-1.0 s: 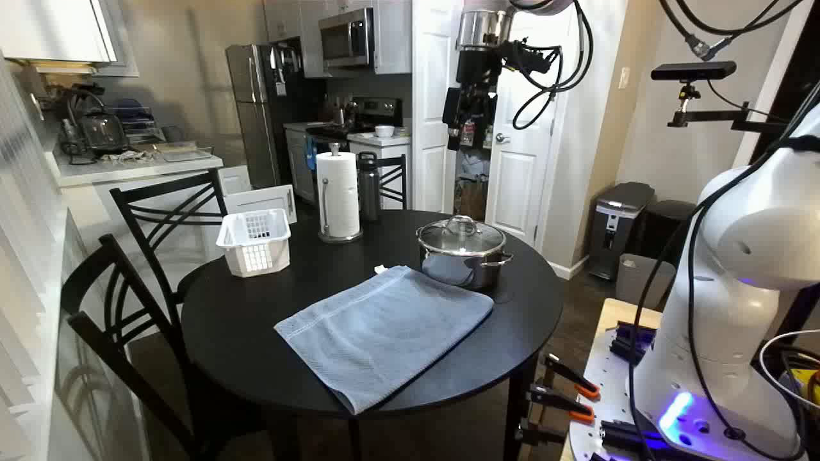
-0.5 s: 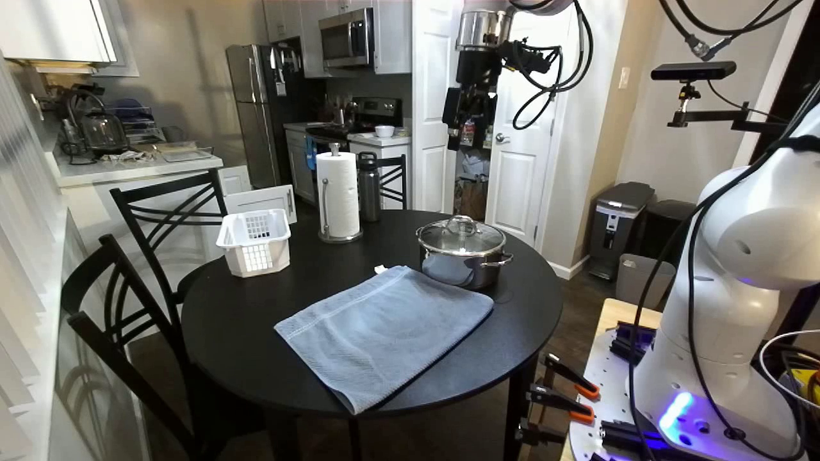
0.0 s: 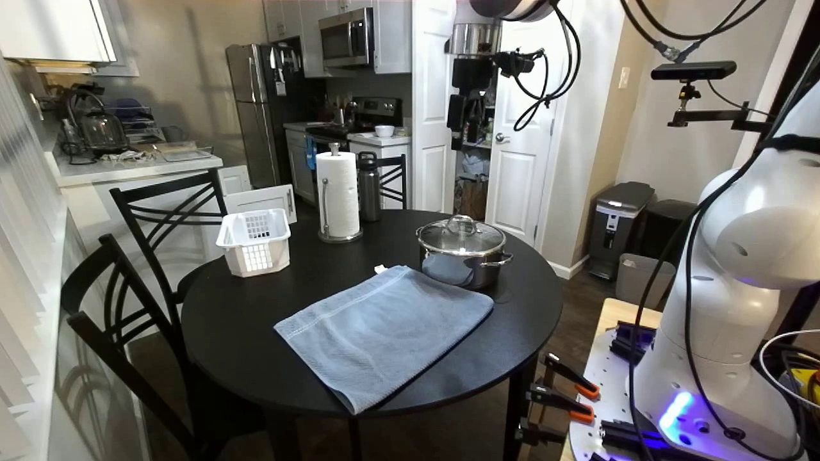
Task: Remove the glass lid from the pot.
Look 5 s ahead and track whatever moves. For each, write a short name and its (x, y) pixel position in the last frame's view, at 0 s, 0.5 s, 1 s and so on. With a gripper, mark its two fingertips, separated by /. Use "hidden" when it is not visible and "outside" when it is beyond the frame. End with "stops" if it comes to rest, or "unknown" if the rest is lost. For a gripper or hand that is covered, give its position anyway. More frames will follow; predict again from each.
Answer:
gripper: (472, 143)/(457, 150) (448, 162)/(446, 172) (445, 169)/(447, 179) (444, 180)/(441, 188) (461, 189)/(453, 198) (463, 212)/(454, 222) (467, 211)/(459, 222) (465, 219)/(460, 225) (463, 224)/(461, 226) (465, 209)/(464, 211) (450, 206)/(450, 208)

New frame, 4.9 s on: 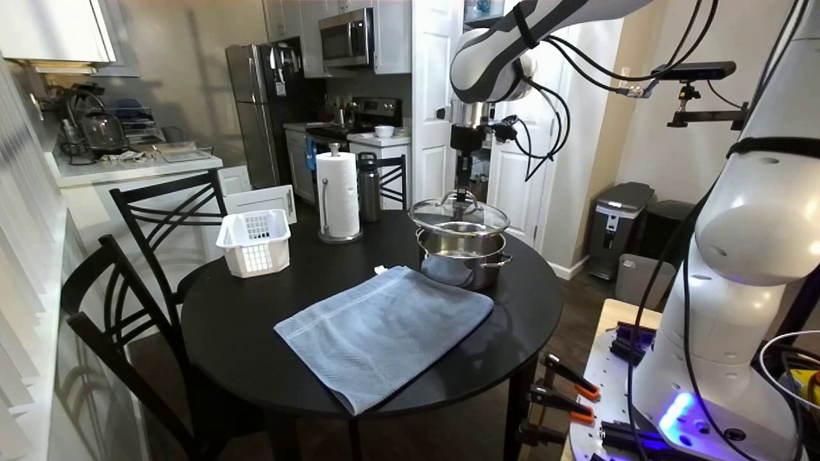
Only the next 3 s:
glass pot lid: (459, 214) (426, 263) (423, 302) (419, 301) (415, 302) (412, 306) (410, 309)
gripper: (461, 199)/(461, 201) (427, 243)/(429, 245) (425, 284)/(427, 288) (429, 289)/(431, 293) (414, 278)/(415, 284) (418, 261)/(422, 276) (420, 254)/(425, 272)

